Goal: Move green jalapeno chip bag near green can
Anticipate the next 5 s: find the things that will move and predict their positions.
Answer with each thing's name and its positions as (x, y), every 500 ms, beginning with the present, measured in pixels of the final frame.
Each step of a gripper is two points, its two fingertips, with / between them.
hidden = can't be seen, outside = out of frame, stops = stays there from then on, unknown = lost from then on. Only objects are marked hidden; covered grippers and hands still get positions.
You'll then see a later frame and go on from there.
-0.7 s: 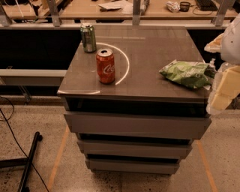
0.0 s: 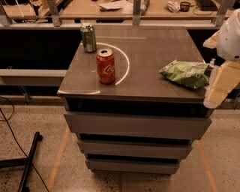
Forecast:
green jalapeno chip bag: (189, 74) (189, 74) (188, 73) (186, 71) (184, 69) (179, 63) (173, 57) (168, 48) (163, 43) (157, 40) (144, 34)
robot gripper: (209, 106)/(204, 45) (205, 93)/(203, 39) (201, 87)/(201, 47) (196, 86)/(198, 62) (191, 85)/(192, 73) (186, 78)/(187, 68) (180, 70)/(182, 62) (174, 61)/(176, 54) (169, 56)/(171, 49) (162, 54)/(164, 47) (149, 48)/(151, 41)

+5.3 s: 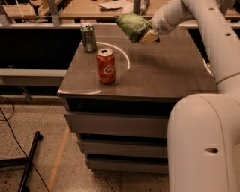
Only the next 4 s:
green jalapeno chip bag: (136, 28) (123, 26) (115, 28) (116, 29) (116, 30) (116, 35) (113, 48) stops
robot gripper: (141, 42)/(142, 36) (128, 40)/(130, 34) (121, 42)/(122, 35) (122, 42)/(123, 36) (122, 43)/(123, 36) (122, 46)/(124, 34) (120, 54)/(124, 25) (122, 55)/(127, 23) (130, 51)/(136, 16)

